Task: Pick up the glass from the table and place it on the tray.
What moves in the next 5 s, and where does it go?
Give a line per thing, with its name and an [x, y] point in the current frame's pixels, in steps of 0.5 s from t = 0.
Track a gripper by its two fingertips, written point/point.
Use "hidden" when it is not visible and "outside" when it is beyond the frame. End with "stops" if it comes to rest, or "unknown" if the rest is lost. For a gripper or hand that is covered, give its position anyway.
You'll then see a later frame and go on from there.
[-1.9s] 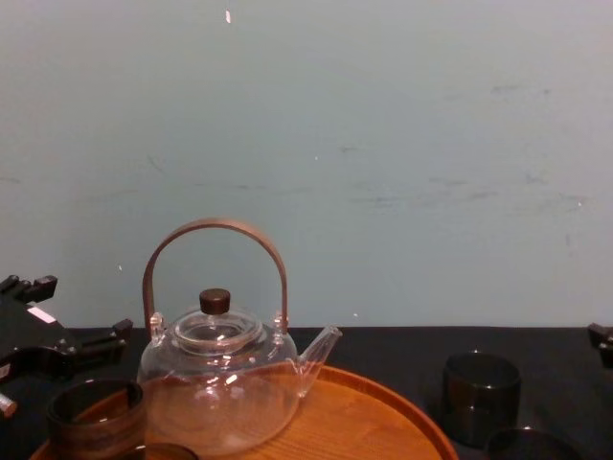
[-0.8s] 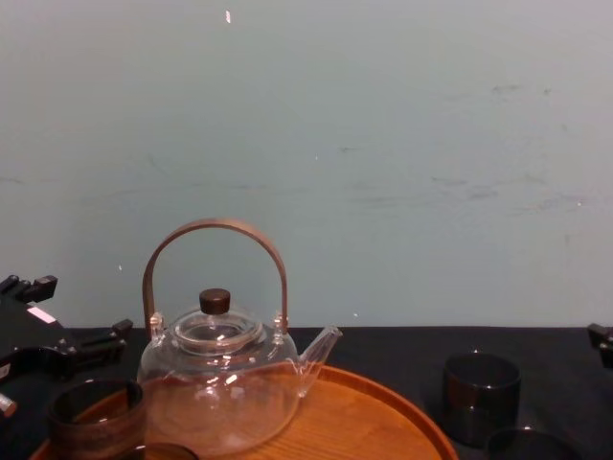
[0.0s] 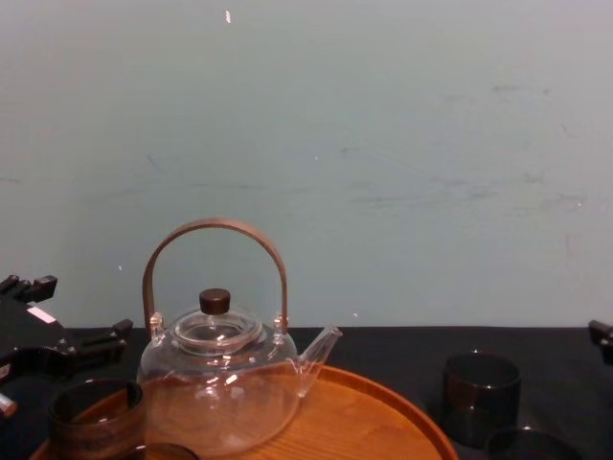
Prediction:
right gripper: [593, 330]/[611, 293] outside outside outside outside [605, 458]/[611, 425] [573, 458]/[593, 422] [548, 458]/[573, 424] [527, 458]/[555, 426] [521, 458]/[549, 428] [518, 458]/[546, 428]

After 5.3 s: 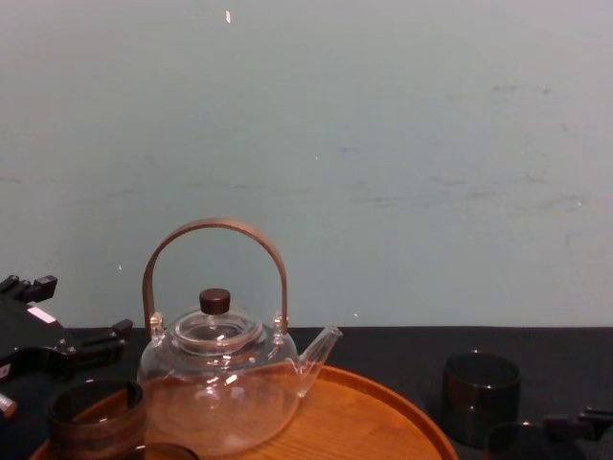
dark tinted glass: [534, 446] [536, 411] [495, 380] [408, 379] [359, 409] [346, 442] [342, 450] stops
right gripper: [518, 458]/[547, 427] [519, 407]/[552, 364] [476, 367]/[513, 319] [388, 369]/[427, 315] [338, 413]/[375, 360] [322, 458]/[358, 417] [319, 458]/[355, 437] [316, 458]/[356, 446] [313, 458]/[359, 446] [332, 458]/[378, 444] [403, 458]/[447, 443]

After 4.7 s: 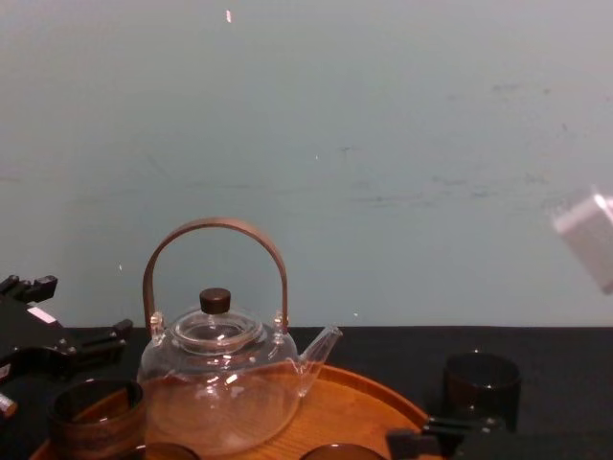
right gripper: [345, 458]/[390, 444] [443, 458]/[486, 443] [508, 446]/[552, 414] [557, 431]/[601, 389] [536, 415]/[586, 380] [511, 406]/[562, 376] [482, 402]/[534, 373] [466, 401]/[517, 371] [454, 401]/[508, 371] [448, 399]/[499, 371] [449, 398]/[495, 373]

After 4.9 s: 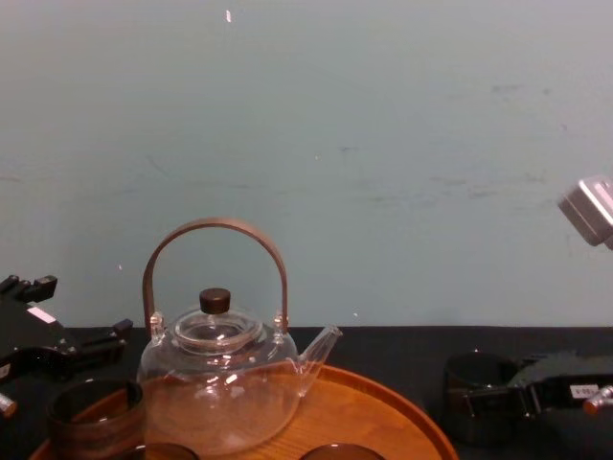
dark tinted glass: [481, 399] [481, 397] [484, 367] [480, 306] [422, 318] [393, 364] [385, 391] [380, 411] [382, 416] stops
right gripper: [449, 399]/[495, 373] [450, 397]/[496, 372] [456, 368]/[502, 340] [454, 309]/[499, 277] [396, 324]/[439, 284] [367, 373]/[408, 330] [358, 402]/[400, 358] [352, 425]/[396, 380] [354, 430]/[397, 385] [352, 432]/[400, 385] [356, 420]/[405, 373]

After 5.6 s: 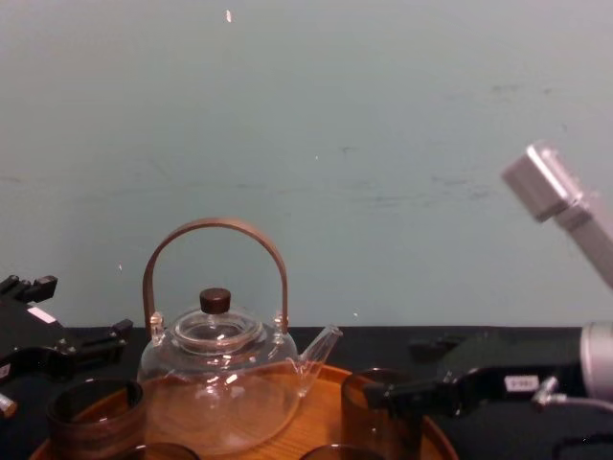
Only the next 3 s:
right gripper: [366, 395]/[412, 352] [423, 328]/[471, 292] [483, 277]/[536, 248] [537, 290]/[602, 266] [542, 305]/[606, 279] [547, 320]/[610, 292] [551, 333]/[611, 302]

